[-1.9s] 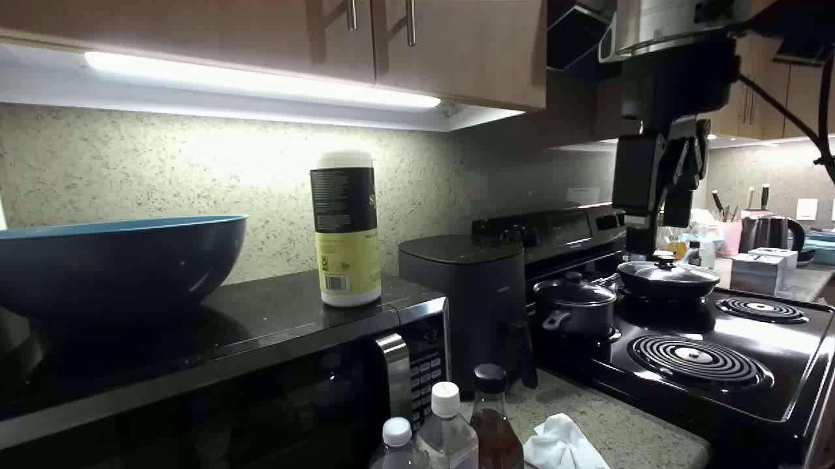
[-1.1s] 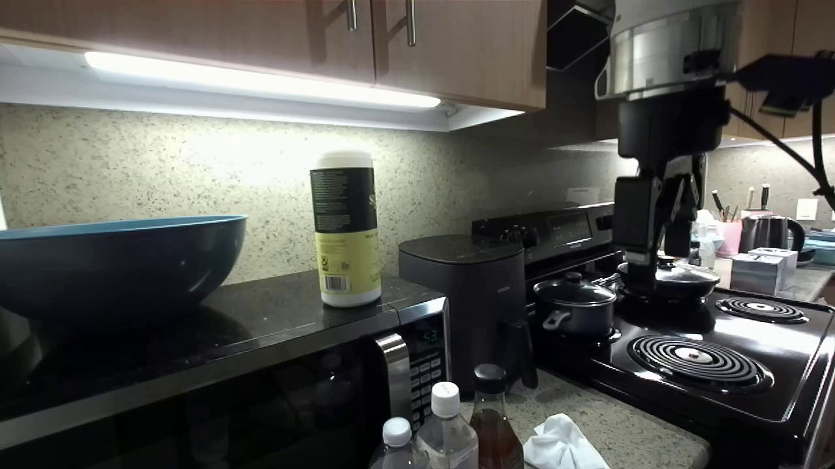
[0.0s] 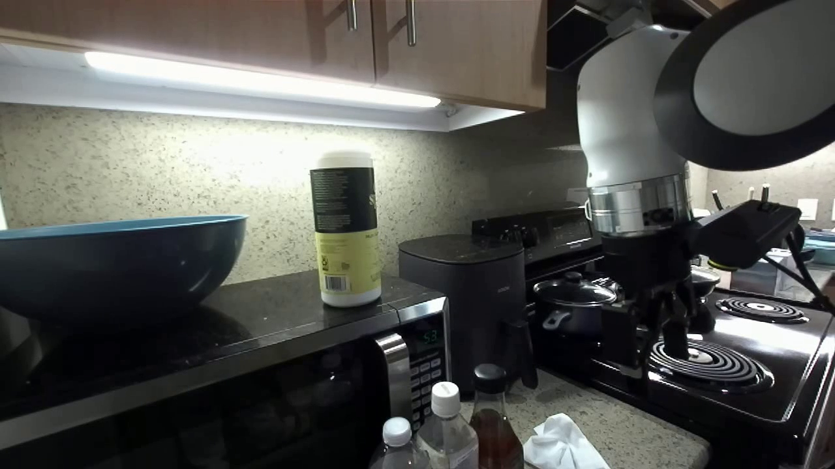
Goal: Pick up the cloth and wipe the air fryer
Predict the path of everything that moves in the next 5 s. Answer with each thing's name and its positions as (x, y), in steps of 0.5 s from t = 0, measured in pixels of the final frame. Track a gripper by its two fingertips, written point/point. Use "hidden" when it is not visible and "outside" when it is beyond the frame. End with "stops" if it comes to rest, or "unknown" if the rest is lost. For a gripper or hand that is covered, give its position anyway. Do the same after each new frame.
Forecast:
white cloth: (564, 447) (564, 447) (564, 447) (564, 447) (564, 447) (564, 447) (564, 447) (564, 450) (562, 444) (541, 385) (520, 325)
gripper: (677, 357)/(641, 392) (669, 390)/(630, 421) (670, 400)/(635, 433) (642, 398)/(608, 426) (606, 395)/(579, 423) (588, 393)/(561, 420) (565, 409)/(541, 436) (565, 425)/(548, 445) (574, 434)/(570, 439) (570, 418)/(568, 420) (533, 318)/(530, 320)

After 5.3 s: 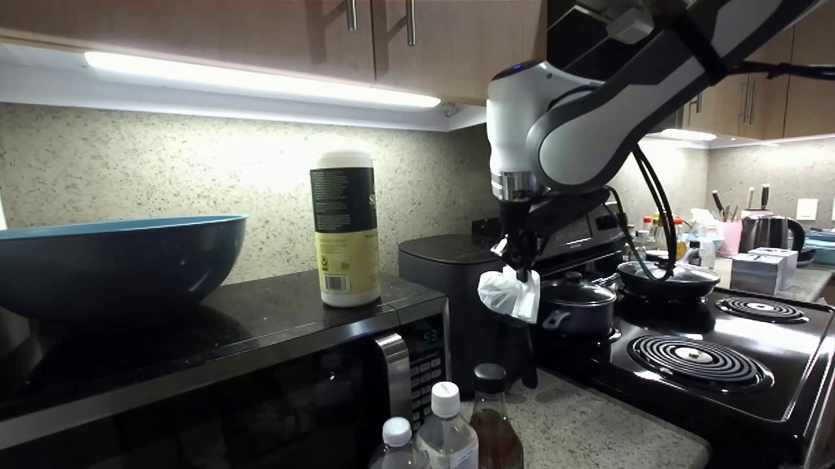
white cloth: (509, 293) (503, 278) (497, 263) (493, 249) (507, 243) (522, 238) (531, 221) (515, 228) (498, 242) (509, 240) (474, 244)
gripper: (526, 277)/(523, 279) (523, 265)/(520, 266) (505, 233)/(502, 234) (501, 250)/(498, 251) (542, 262)/(539, 263) (555, 270)/(552, 271) (542, 209)/(539, 210) (507, 232)/(504, 233) (505, 246)/(502, 247) (518, 246)/(515, 246) (479, 249)/(476, 250)

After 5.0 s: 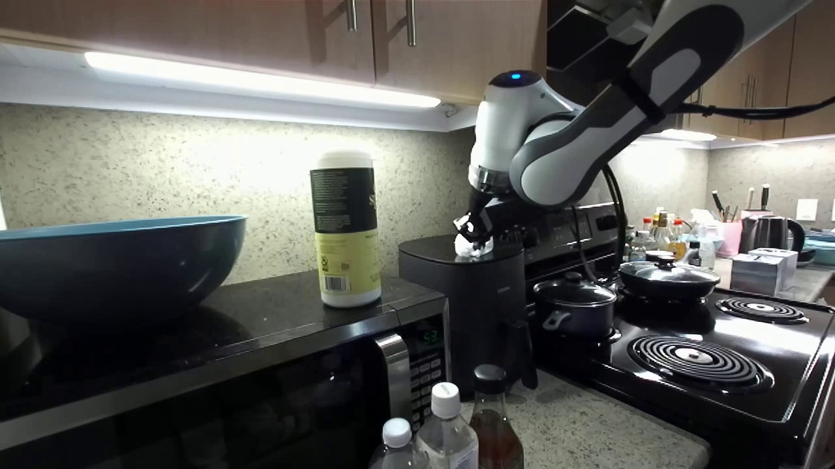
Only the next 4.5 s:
white cloth: (474, 244) (466, 262) (458, 280) (450, 297) (452, 326) (458, 405) stops
gripper: (479, 249)/(476, 250) (435, 264)/(432, 264) (442, 293)/(440, 294) (447, 272)/(445, 273) (450, 244)/(448, 245) (455, 237)/(448, 240) (457, 237)/(446, 240) (457, 237)/(446, 240) (460, 245)/(438, 253) (466, 244)/(433, 256)

